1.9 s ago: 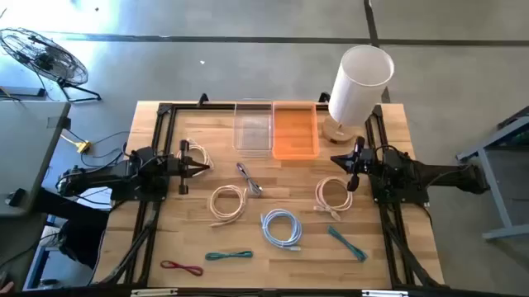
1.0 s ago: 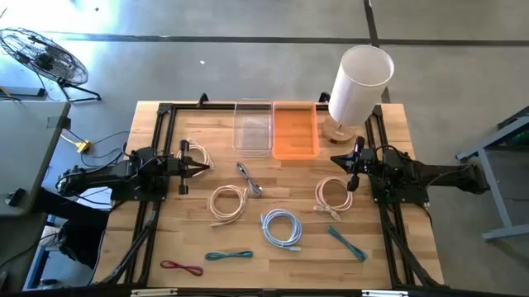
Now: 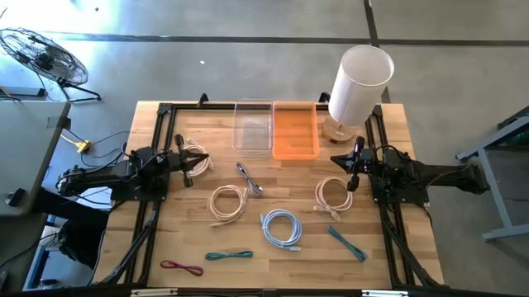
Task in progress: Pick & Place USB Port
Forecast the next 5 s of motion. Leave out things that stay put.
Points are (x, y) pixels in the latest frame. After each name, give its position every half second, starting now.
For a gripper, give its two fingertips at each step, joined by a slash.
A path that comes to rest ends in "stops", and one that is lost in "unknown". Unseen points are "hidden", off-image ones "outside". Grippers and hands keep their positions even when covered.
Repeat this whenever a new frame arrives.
pinkish-white coiled cable: (333, 196) (333, 196) (333, 196) (333, 196) (333, 196) (333, 196) (333, 196) (335, 199) (321, 195) (287, 133) (290, 130)
robot's right gripper: (330, 158)/(330, 158) (331, 154)/(331, 154) (331, 155)/(331, 155) (339, 145)/(339, 145) (346, 169)/(346, 169) (343, 187)/(349, 177) (341, 191)/(347, 181) (342, 187)/(343, 186) (329, 177)/(330, 176) (296, 117)/(297, 116) (303, 117)/(304, 116)

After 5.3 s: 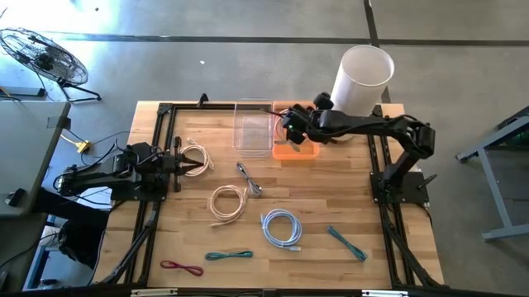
teal bundled cable: (347, 244) (347, 244) (347, 244) (347, 244) (347, 244) (347, 244) (347, 244) (347, 245) (348, 245) (350, 242) (325, 215)
robot's left gripper: (204, 165)/(204, 165) (204, 165)/(204, 165) (204, 166)/(204, 167) (203, 171)/(203, 171) (203, 171)/(203, 171) (203, 172)/(203, 172) (203, 172)/(202, 178) (204, 171)/(201, 180) (204, 171)/(201, 180) (204, 162)/(204, 171) (197, 148)/(195, 158)
robot's right gripper: (304, 113)/(305, 112) (309, 113)/(309, 112) (302, 116)/(306, 111) (288, 115)/(294, 106) (307, 170)/(311, 160) (338, 212)/(343, 201) (347, 237)/(353, 227) (338, 237)/(343, 229) (336, 242)/(341, 234) (340, 234)/(340, 233) (323, 214)/(323, 214)

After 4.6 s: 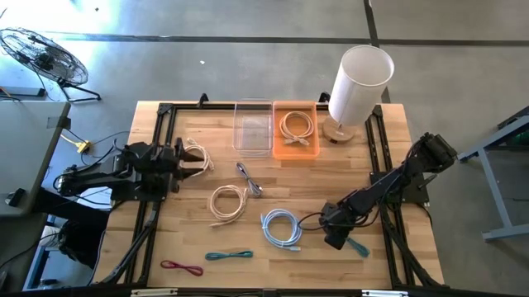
teal bundled cable: (350, 242) (319, 208) (287, 175) (282, 173) (276, 171) (271, 168) (269, 167) (267, 157) (257, 137) (251, 131) (250, 134)
robot's left gripper: (204, 160)/(203, 169) (202, 151)/(200, 161) (234, 158)/(231, 168) (267, 164)/(262, 174) (278, 166)/(272, 176) (278, 167)/(272, 176) (277, 170)/(272, 177) (275, 166)/(275, 167) (251, 131)/(251, 132) (249, 130)/(248, 131) (248, 123)/(247, 123)
robot's right gripper: (339, 233)/(340, 232) (315, 206)/(315, 205) (281, 172)/(281, 172) (274, 168)/(274, 168) (274, 171)/(274, 170) (266, 167)/(266, 166) (264, 164)/(264, 163) (268, 163)/(266, 153) (291, 157)/(291, 143) stops

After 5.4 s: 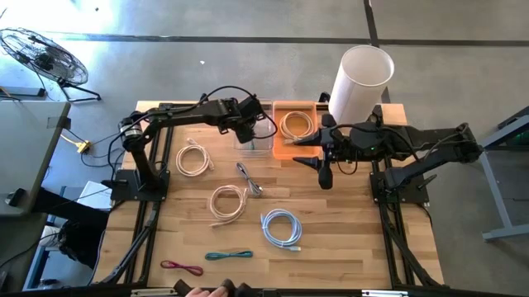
light blue coiled cable: (281, 229) (281, 229) (281, 229) (281, 229) (281, 229) (282, 229) (285, 229) (288, 218) (293, 191) (292, 139) (294, 127)
robot's left gripper: (250, 117)/(245, 119) (237, 94)/(232, 98) (223, 136)/(219, 143) (219, 155)/(216, 161) (217, 165)/(214, 171) (217, 167)/(213, 173) (217, 168)/(213, 174) (217, 168)/(213, 174) (216, 173)/(212, 179) (217, 167)/(213, 173) (217, 167)/(213, 172)
robot's right gripper: (292, 159)/(293, 145) (296, 164)/(297, 151) (302, 193)/(305, 183) (297, 207)/(300, 198) (284, 214)/(288, 206) (286, 221)/(290, 212) (288, 224)/(291, 216) (293, 215)/(294, 214) (301, 177)/(302, 176) (301, 129)/(302, 128) (311, 108)/(312, 107)

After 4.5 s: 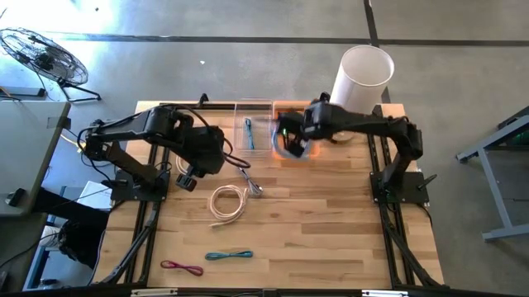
light blue coiled cable: (292, 139) (294, 127) (296, 114) stops
robot's left gripper: (217, 167)/(213, 173) (217, 167)/(213, 172) (217, 167)/(213, 172) (217, 167)/(213, 173) (193, 173)/(191, 180) (169, 192)/(167, 197) (186, 224)/(182, 229) (172, 258)/(168, 264) (174, 260)/(170, 266) (175, 264)/(171, 270) (181, 264)/(177, 269)
robot's right gripper: (301, 129)/(302, 128) (311, 108)/(312, 107) (299, 108)/(304, 101) (286, 120)/(291, 112) (281, 144)/(284, 135) (283, 157)/(285, 147) (291, 171)/(292, 161) (288, 170)/(289, 160) (278, 172)/(281, 162) (273, 187)/(276, 178) (272, 196)/(274, 187)

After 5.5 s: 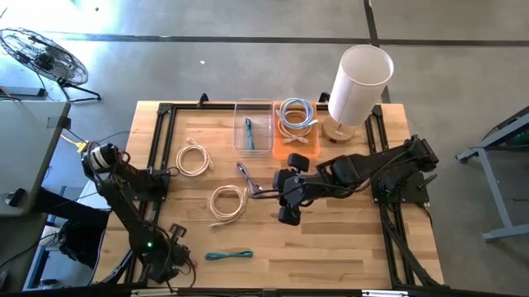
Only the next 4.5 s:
dark red bundled cable: (178, 261) (194, 208) (228, 153) (243, 130) (260, 132) stops
robot's left gripper: (174, 255)/(174, 256) (191, 193)/(191, 193) (223, 134)/(223, 134) (240, 117)/(240, 117) (250, 114)/(247, 115) (233, 123)/(229, 124) (240, 159)/(237, 163) (247, 172)/(243, 175) (252, 168)/(249, 171) (246, 173)/(243, 176)
robot's right gripper: (272, 196)/(274, 186) (277, 190)/(279, 179) (290, 184)/(291, 174) (297, 176)/(300, 166) (301, 166)/(305, 157) (302, 166)/(306, 157) (302, 166)/(306, 157) (304, 175)/(308, 165) (320, 164)/(326, 154) (327, 159)/(332, 150)

